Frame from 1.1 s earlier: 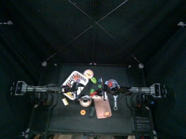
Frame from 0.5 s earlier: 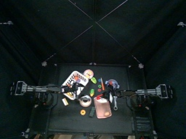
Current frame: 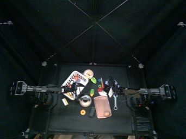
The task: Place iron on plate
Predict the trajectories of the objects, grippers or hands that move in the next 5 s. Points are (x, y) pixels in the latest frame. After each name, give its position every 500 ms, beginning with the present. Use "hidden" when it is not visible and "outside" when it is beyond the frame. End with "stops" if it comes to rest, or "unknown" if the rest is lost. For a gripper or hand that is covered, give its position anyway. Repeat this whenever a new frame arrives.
white toy iron with red handle: (103, 92) (105, 89) (104, 94) (103, 98) (101, 102) stops
robot's right gripper: (104, 90) (107, 87) (108, 95) (104, 99) (102, 101) (102, 101) (103, 102) stops

